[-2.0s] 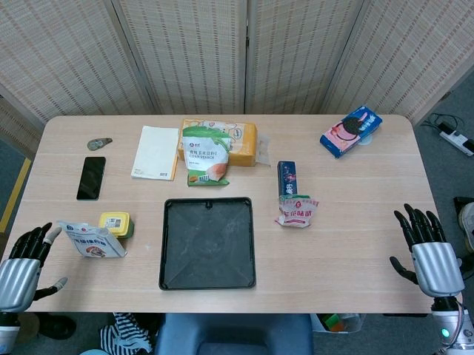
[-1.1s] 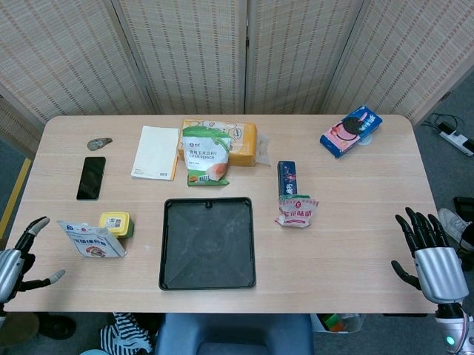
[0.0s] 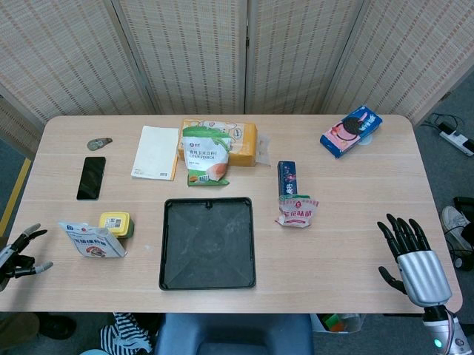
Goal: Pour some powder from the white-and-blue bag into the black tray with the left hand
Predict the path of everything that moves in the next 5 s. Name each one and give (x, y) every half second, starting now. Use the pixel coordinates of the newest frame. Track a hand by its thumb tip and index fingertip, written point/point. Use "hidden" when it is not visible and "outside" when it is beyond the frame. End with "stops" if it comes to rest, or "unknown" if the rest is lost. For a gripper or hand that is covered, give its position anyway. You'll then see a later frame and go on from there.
white-and-blue bag: (93, 240) (93, 240) (93, 240) (96, 242) (97, 250) (94, 249) (97, 255) (100, 250) (110, 240) (124, 233) (139, 229)
left robot hand: (52, 264)/(40, 225) (72, 264)/(62, 228) (90, 263)/(78, 230) (100, 263)/(91, 235) (102, 260)/(95, 238) (100, 259)/(91, 238) (103, 265)/(94, 245) (106, 260)/(96, 238) (112, 251)/(101, 228) (122, 242)/(112, 219) (132, 237)/(126, 215)
right robot hand: (380, 268)/(378, 223) (381, 271)/(379, 226) (381, 271)/(378, 226) (381, 271)/(379, 226) (381, 271)/(380, 225) (380, 270)/(378, 225) (379, 271)/(376, 226) (378, 273)/(375, 227) (377, 275)/(373, 229) (376, 277)/(372, 231) (374, 277)/(369, 232)

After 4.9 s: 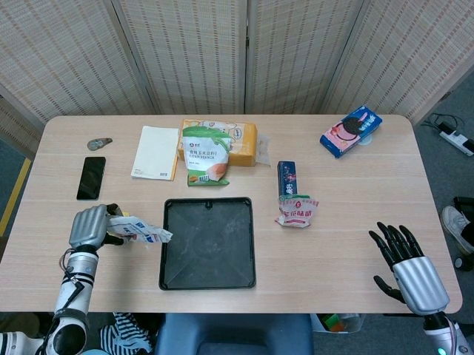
white-and-blue bag: (137, 229) (146, 229) (150, 229) (154, 230) (154, 230) (154, 229) (153, 232) (153, 237) (153, 237) (134, 238) (123, 249)
left robot hand: (131, 237)/(125, 215) (136, 234)/(129, 213) (138, 234)/(133, 212) (140, 233)/(136, 210) (140, 233)/(138, 209) (141, 233)/(140, 209) (141, 234)/(140, 210) (143, 237)/(142, 213) (139, 240)/(135, 215) (127, 245)/(118, 225) (122, 259)/(111, 240)

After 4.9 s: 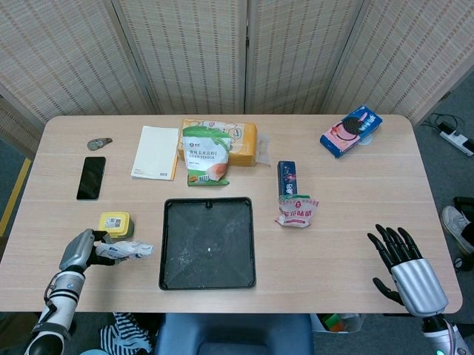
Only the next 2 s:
white-and-blue bag: (124, 250) (117, 246) (113, 241) (115, 236) (117, 238)
left robot hand: (124, 259)/(113, 241) (117, 258)/(106, 236) (111, 257)/(100, 231) (98, 252)/(88, 219) (83, 246)/(70, 201)

